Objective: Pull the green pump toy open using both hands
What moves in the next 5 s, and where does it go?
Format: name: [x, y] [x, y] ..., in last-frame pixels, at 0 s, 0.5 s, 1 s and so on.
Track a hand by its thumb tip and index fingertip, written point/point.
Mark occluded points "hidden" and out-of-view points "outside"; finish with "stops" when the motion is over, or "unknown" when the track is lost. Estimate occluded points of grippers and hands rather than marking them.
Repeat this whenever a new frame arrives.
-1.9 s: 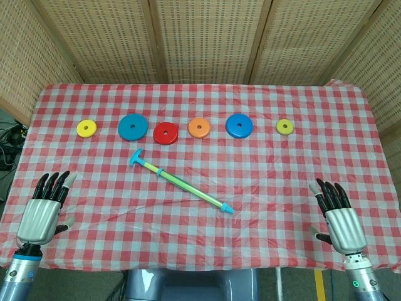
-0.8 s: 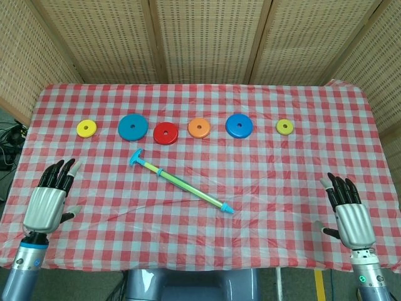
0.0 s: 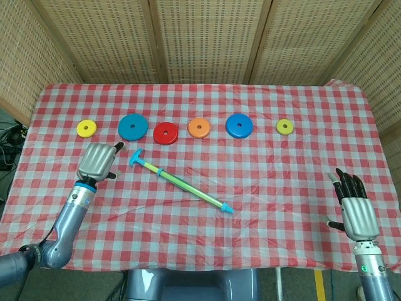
green pump toy: [182, 183] [182, 183] [182, 183] [182, 183] [180, 182] [176, 178] [177, 170] [183, 159] [192, 156] [202, 157] [207, 159]
left robot hand: [120, 171]/[126, 149] [138, 168]/[144, 150] [143, 172]/[150, 155] [149, 174]/[155, 160] [151, 175]/[156, 162] [145, 171]/[149, 159] [142, 164]/[144, 152] [146, 154]/[147, 142] [156, 149]/[157, 138] [165, 150]/[166, 140] [170, 151]/[171, 142]
right robot hand: [324, 217]/[328, 173] [325, 216]/[331, 172] [327, 214]/[334, 171] [327, 213]/[336, 170] [327, 213]/[336, 170] [323, 215]/[332, 170] [313, 209]/[320, 164] [295, 194]/[298, 158] [275, 184]/[276, 155] [265, 182]/[264, 156] [260, 184]/[258, 160]

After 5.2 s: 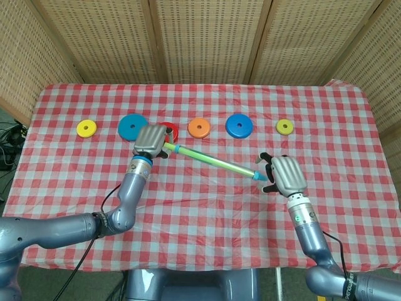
green pump toy: [208, 159] [211, 162] [211, 162] [212, 164] [211, 165] [211, 164] [211, 162] [214, 161] [217, 158] [220, 157] [223, 156]
left robot hand: [171, 152]/[172, 142] [174, 155]/[174, 145] [174, 156]/[174, 145] [174, 157]/[175, 147] [174, 157]/[175, 148] [172, 157]/[173, 148] [165, 157]/[166, 147] [157, 156]/[158, 147] [150, 155]/[150, 145] [145, 155]/[145, 145] [145, 155]/[145, 145]
right robot hand: [258, 185]/[256, 162] [256, 186]/[254, 164] [258, 186]/[256, 169] [256, 186]/[255, 171] [254, 186]/[254, 174] [256, 186]/[256, 173] [266, 182]/[266, 171] [280, 178]/[282, 167] [294, 175]/[297, 163] [301, 172]/[304, 160] [309, 171]/[311, 158]

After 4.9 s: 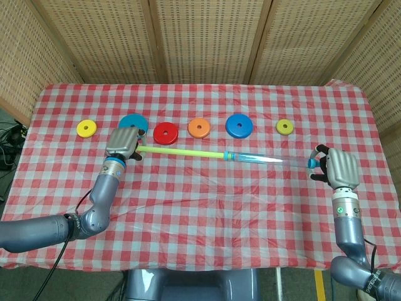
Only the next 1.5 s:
green pump toy: [222, 156] [222, 161] [214, 177] [213, 177]
left robot hand: [145, 154]/[145, 145] [142, 161]/[144, 146] [133, 182]/[144, 142] [132, 181]/[147, 136]
right robot hand: [308, 171]/[311, 158] [310, 174]/[314, 155] [311, 187]/[317, 142] [309, 193]/[315, 148]

